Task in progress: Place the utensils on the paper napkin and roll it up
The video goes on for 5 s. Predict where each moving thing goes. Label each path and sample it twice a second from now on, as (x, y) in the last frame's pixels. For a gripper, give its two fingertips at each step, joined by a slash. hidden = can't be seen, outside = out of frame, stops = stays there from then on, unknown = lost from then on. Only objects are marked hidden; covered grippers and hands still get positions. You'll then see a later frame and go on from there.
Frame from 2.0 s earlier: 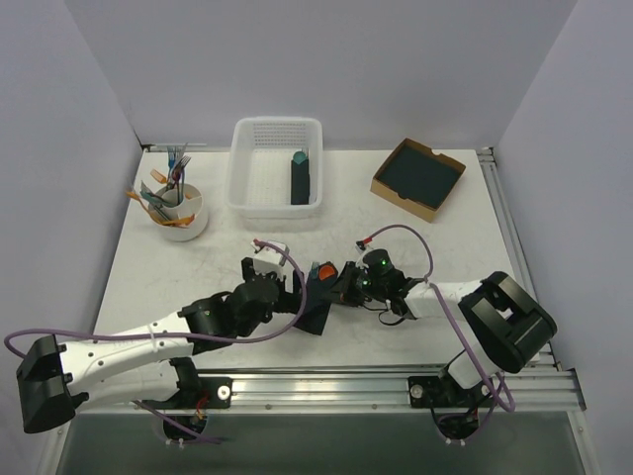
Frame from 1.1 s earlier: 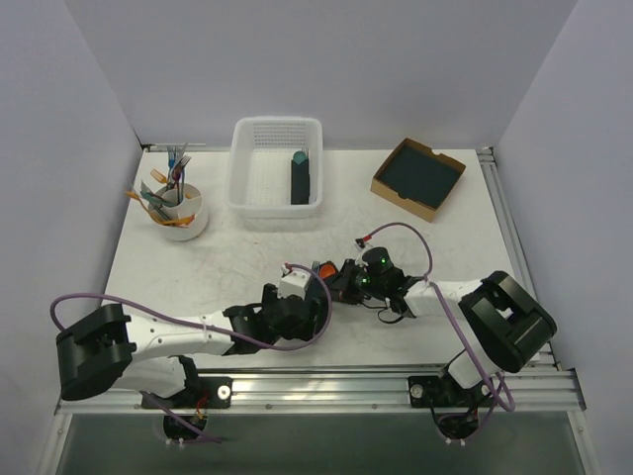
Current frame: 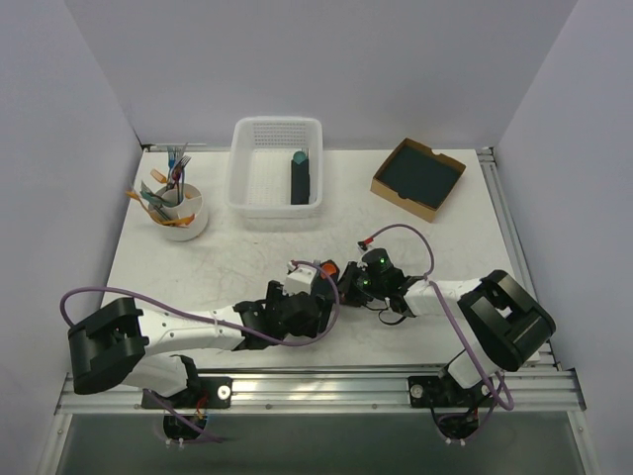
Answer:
dark napkin roll with orange spoon and fork: (318, 297) (319, 294) (321, 290) (324, 286) (325, 283) (326, 284) (327, 283) stops
robot's left gripper: (285, 308)/(316, 318) (294, 308)/(325, 320) (294, 309)/(319, 315) (289, 305)/(311, 308) (291, 300)/(310, 301) (290, 299)/(309, 300) (283, 301)/(301, 302) (280, 282)/(300, 285) (277, 293)/(296, 306) (288, 288)/(306, 301) (295, 283)/(307, 291)

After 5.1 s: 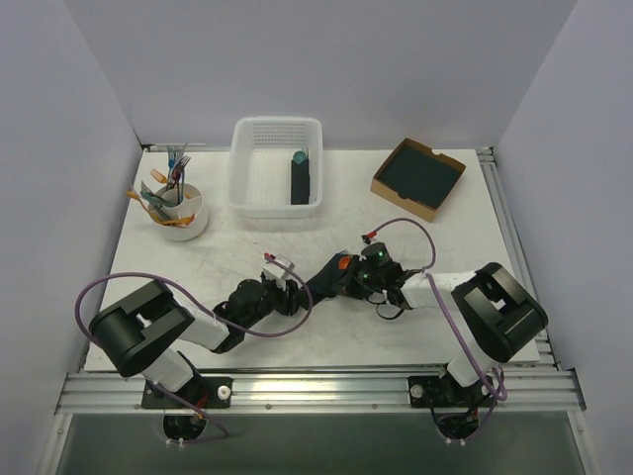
robot's left gripper: (295, 283)/(308, 292) (295, 290)/(308, 297) (294, 291)/(302, 293) (298, 291)/(298, 291) (295, 291)/(300, 291) (292, 292)/(299, 293) (283, 266)/(298, 263) (294, 288)/(294, 288) (299, 267)/(299, 267) (304, 277)/(304, 277) (299, 294)/(299, 294)

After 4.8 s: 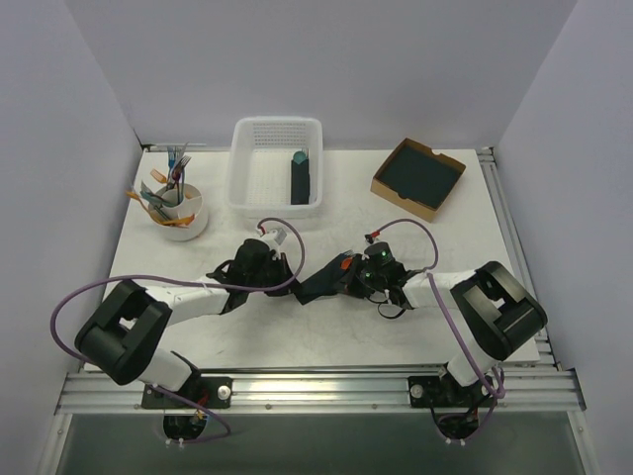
robot's left gripper: (301, 287)/(301, 287) (298, 296)/(298, 296) (290, 283)/(295, 284) (289, 280)/(308, 283) (300, 285)/(309, 287) (303, 292)/(309, 293) (307, 299)/(313, 299) (309, 299)/(315, 299) (312, 299)/(318, 298) (312, 299)/(320, 298) (302, 296)/(322, 293)
robot's right gripper: (332, 289)/(332, 289) (332, 289)/(332, 289) (332, 288)/(332, 288) (332, 288)/(332, 288) (332, 288)/(332, 288) (333, 287)/(333, 287) (328, 274)/(340, 278) (333, 273)/(344, 277) (332, 272)/(340, 275) (337, 275)/(338, 275) (337, 275)/(337, 275)

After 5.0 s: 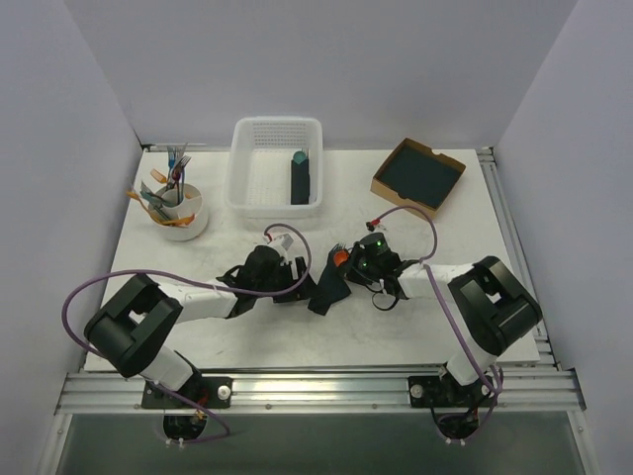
dark napkin roll with orange spoon and fork: (330, 281) (330, 281) (331, 284) (335, 293) (335, 292) (334, 289) (333, 286) (332, 283) (331, 274) (326, 269) (323, 269)
robot's left gripper: (300, 295)/(321, 292) (297, 283)/(318, 282) (306, 276)/(326, 276) (293, 278)/(313, 277) (296, 282)/(315, 281) (297, 281)/(315, 279) (302, 270)/(317, 267) (304, 277)/(316, 273) (307, 264)/(317, 262) (310, 246)/(318, 247) (313, 250)/(320, 250)
robot's right gripper: (337, 275)/(337, 275) (337, 275)/(337, 275) (338, 277)/(338, 277) (341, 283)/(341, 283) (340, 282)/(340, 282) (338, 277)/(338, 277) (333, 274)/(334, 274) (332, 272)/(333, 272) (331, 261)/(331, 261) (326, 255)/(326, 255) (322, 256)/(323, 256)

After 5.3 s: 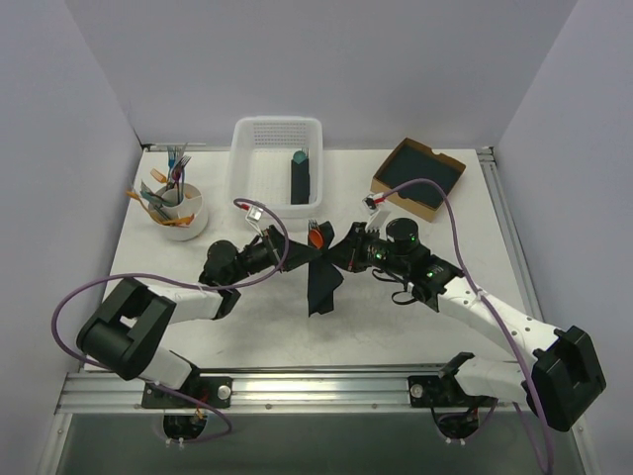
robot's left gripper: (317, 251)/(321, 251) (322, 252)/(324, 252) (323, 253)/(324, 252) (324, 255)/(325, 252) (324, 256)/(325, 253) (327, 262)/(327, 261) (326, 266)/(327, 266) (327, 267)/(327, 267) (327, 267)/(327, 267) (329, 272)/(329, 272) (333, 273)/(333, 274)
robot's right gripper: (321, 257)/(321, 257) (318, 257)/(318, 257) (318, 258)/(318, 258) (318, 258)/(318, 258) (317, 257)/(318, 257) (318, 255)/(318, 255) (316, 254)/(316, 254) (316, 254)/(316, 254) (318, 247)/(334, 247) (312, 255)/(326, 253) (312, 253)/(315, 253)

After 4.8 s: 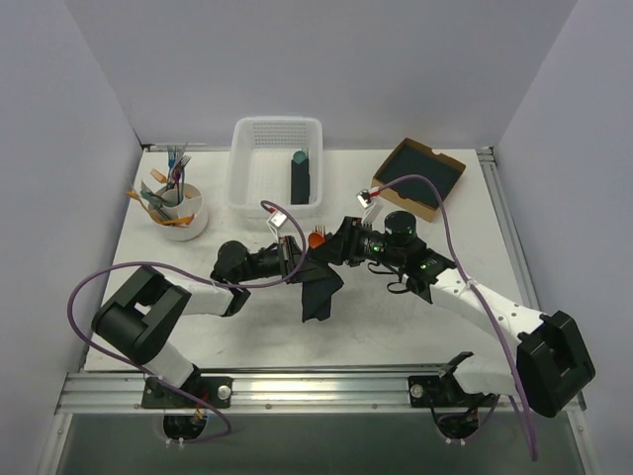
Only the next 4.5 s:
dark napkin roll with orange spoon and fork: (318, 277) (319, 278) (319, 279) (318, 277) (318, 274) (317, 273) (316, 268) stops
robot's left gripper: (332, 273)/(332, 273) (333, 273)/(333, 274) (333, 275)/(333, 276) (330, 267)/(330, 267) (330, 266)/(330, 266) (329, 265)/(329, 265) (328, 259)/(328, 259) (326, 254)/(326, 254) stops
robot's right gripper: (312, 254)/(318, 253) (311, 254)/(312, 253) (311, 256)/(313, 256) (311, 254)/(312, 254) (311, 253)/(313, 253) (315, 255)/(323, 255) (326, 265)/(332, 265) (330, 271)/(330, 271) (331, 269)/(331, 269) (338, 264)/(346, 262)

